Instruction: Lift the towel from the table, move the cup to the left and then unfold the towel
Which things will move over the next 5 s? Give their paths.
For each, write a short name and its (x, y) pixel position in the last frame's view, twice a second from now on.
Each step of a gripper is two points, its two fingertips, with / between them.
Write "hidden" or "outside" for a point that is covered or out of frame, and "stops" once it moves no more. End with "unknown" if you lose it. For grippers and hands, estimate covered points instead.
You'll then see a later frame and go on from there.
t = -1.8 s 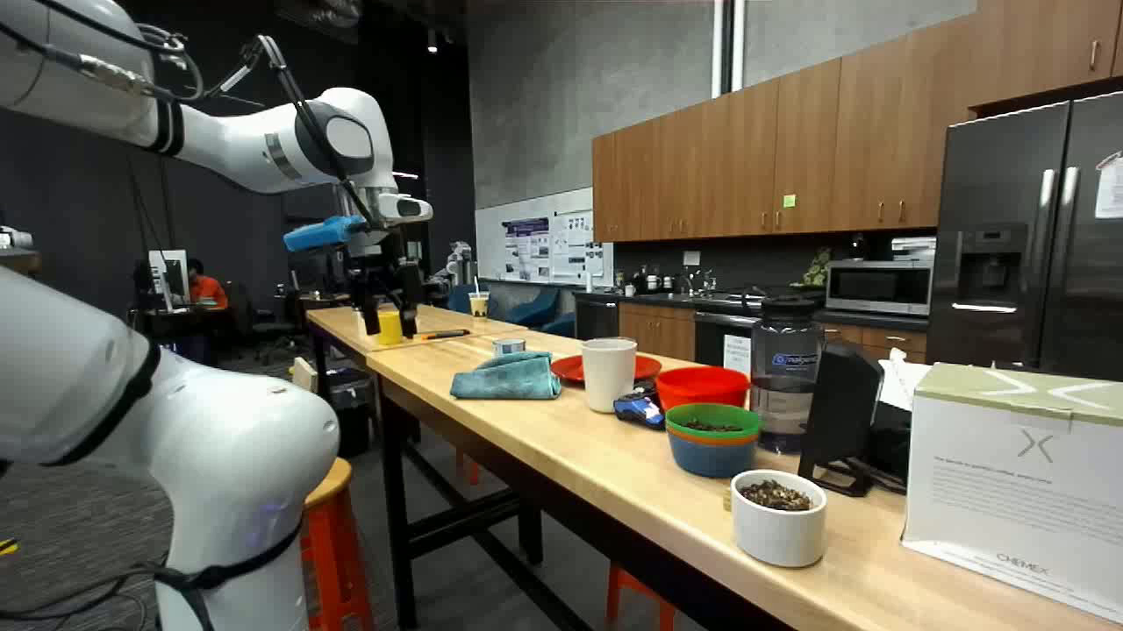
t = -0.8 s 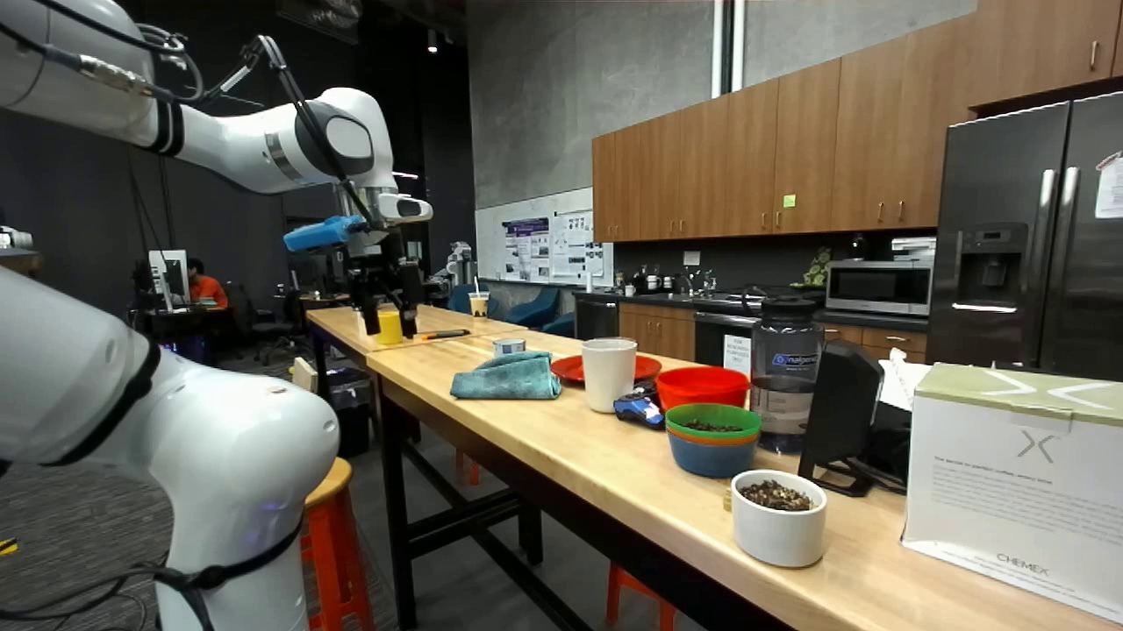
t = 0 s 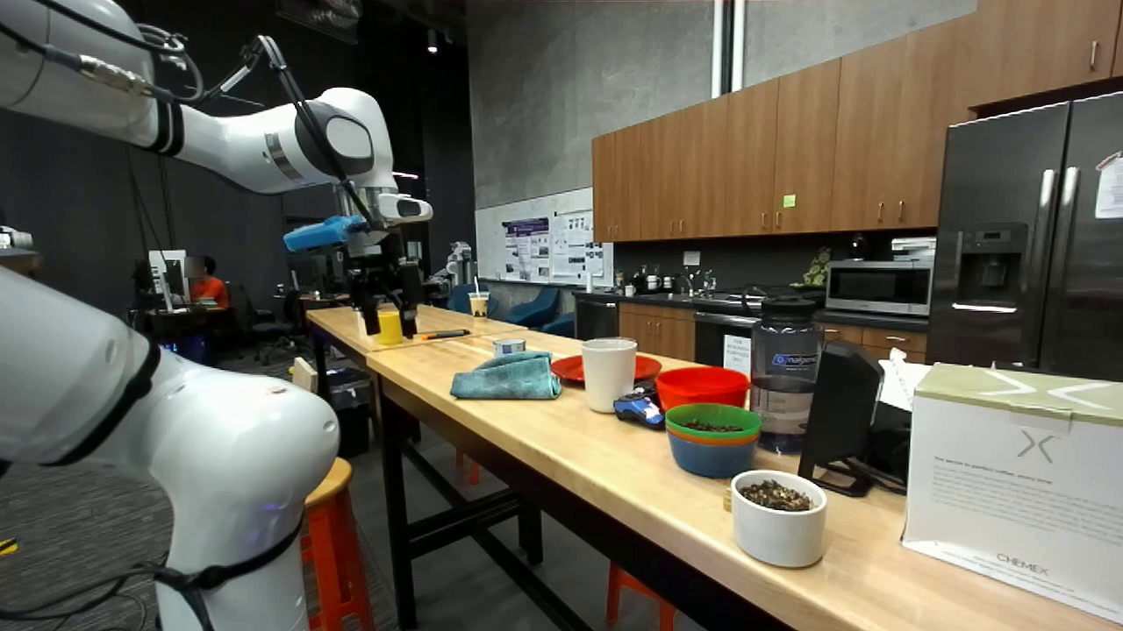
gripper: (411, 337)/(378, 336) (411, 337)/(378, 336) (411, 337)/(378, 336) (411, 338)/(377, 336) (410, 354)/(375, 352) (423, 364)/(387, 360) (437, 361)/(400, 359) (449, 358)/(411, 359) stops

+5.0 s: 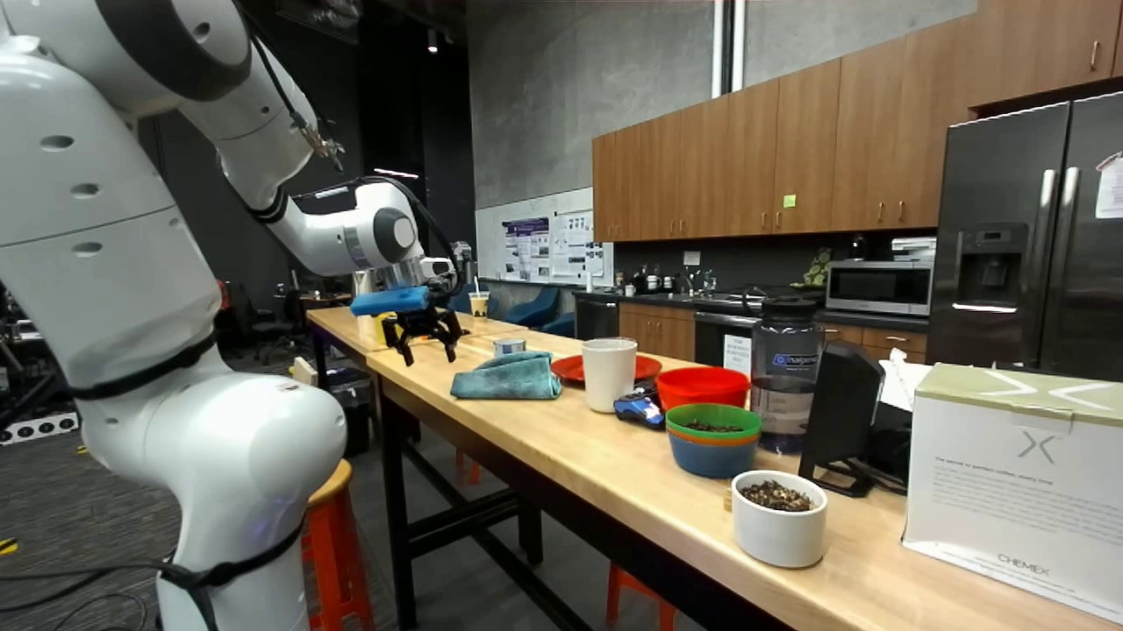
gripper: (453, 361)/(414, 365) (453, 361)/(414, 365) (452, 361)/(414, 365) (452, 363)/(414, 366) (456, 361)/(418, 367) (465, 364)/(426, 373) (477, 360)/(439, 372) (473, 367)/(435, 379) stops

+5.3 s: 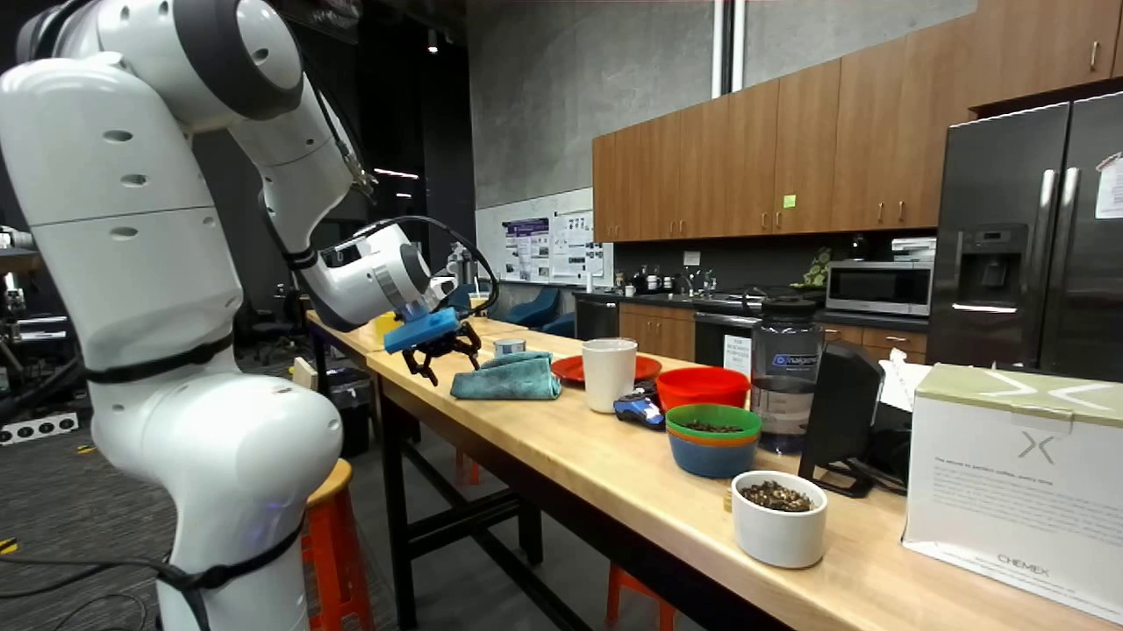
teal towel: (509, 379) (511, 379) (513, 379) (520, 375) (536, 365) (557, 346) (572, 321) (594, 285) (594, 281) (569, 317) (544, 352)
gripper: (477, 368)/(440, 383) (477, 368)/(443, 382) (478, 368)/(466, 374) (490, 365)/(489, 365) (548, 337)/(547, 338) (588, 294)/(588, 295) (587, 255)/(587, 256) (599, 211)/(598, 211) (613, 188)/(613, 188) (582, 235)/(582, 236) (535, 293)/(535, 293)

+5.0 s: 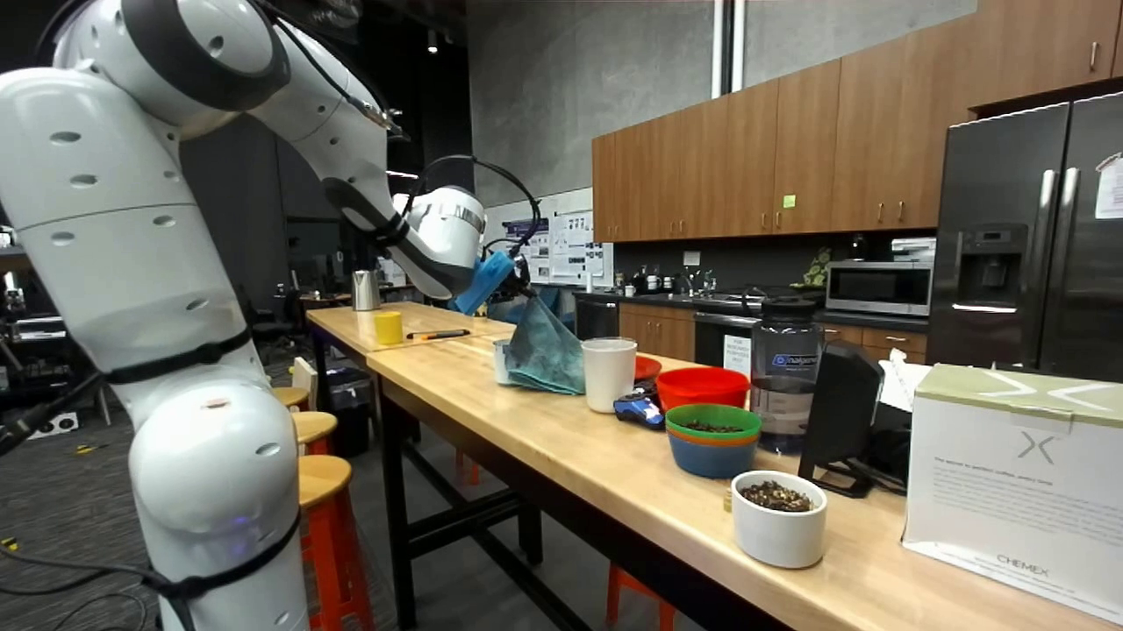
teal towel: (544, 352) (535, 357) (526, 361) (507, 361) (481, 358) (489, 350) (504, 337) (550, 295) (556, 274) (530, 284) (508, 351)
small white cup with gray rim: (509, 361) hidden hidden hidden hidden hidden (463, 356) stops
gripper: (535, 293)/(535, 293) (503, 320)/(503, 320) (489, 327)/(488, 327) (476, 321)/(476, 321) (450, 320)/(449, 320) (468, 314)/(468, 315) (514, 287)/(513, 287) (557, 233)/(556, 234) (556, 214)/(556, 215) (541, 209)/(540, 209) (496, 309)/(496, 309)

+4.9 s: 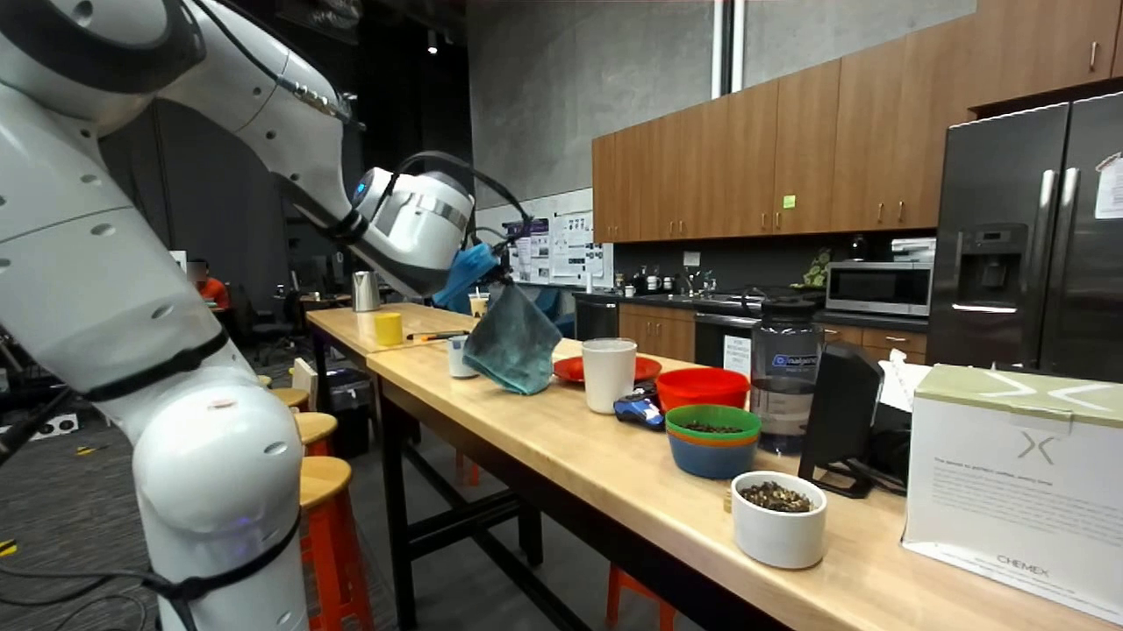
teal towel: (512, 344) (494, 372) (493, 373) (522, 351) (543, 317) (542, 345) (513, 390) (428, 432) (368, 442) (411, 402) (455, 368)
gripper: (511, 282)/(510, 283) (469, 347)/(468, 347) (483, 341)/(482, 342) (531, 287)/(531, 287) (555, 222)/(554, 222) (537, 267)/(536, 268) (459, 346)/(459, 347) (396, 400)/(396, 400) (397, 413)/(396, 414) (442, 360)/(441, 360) (491, 307)/(490, 307)

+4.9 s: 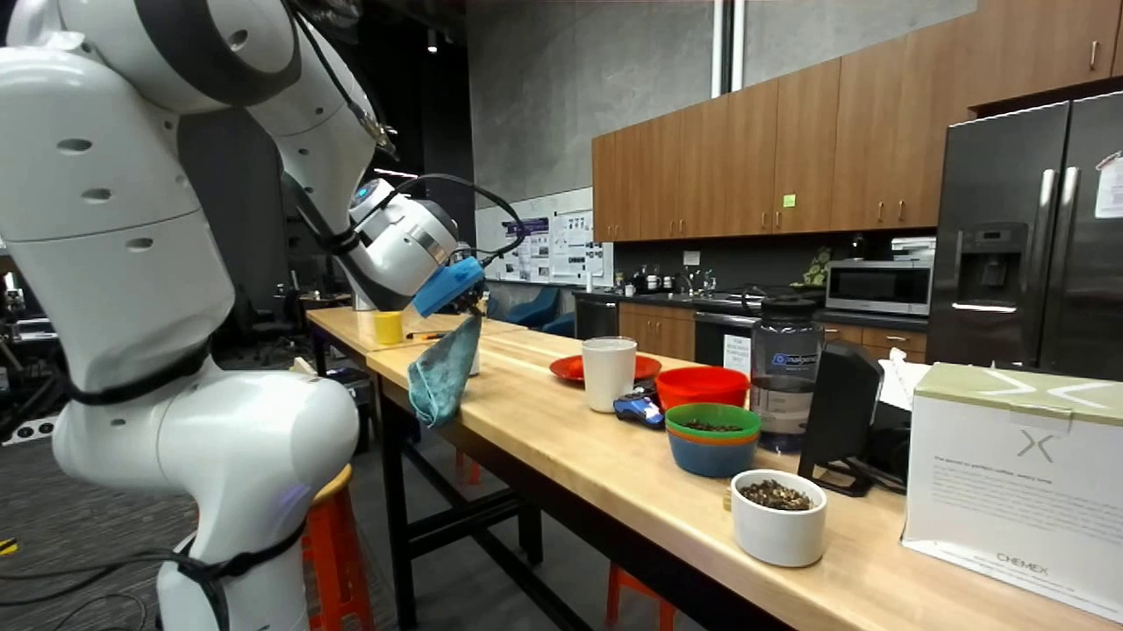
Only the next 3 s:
teal towel: (442, 373) (488, 356) (515, 366) (524, 379) (521, 379) (528, 382) (532, 386)
gripper: (481, 314)/(480, 314) (513, 294)/(513, 294) (536, 314)/(536, 315) (529, 380)/(529, 380) (504, 400)/(501, 401) (508, 385)/(487, 398) (508, 384)/(486, 398)

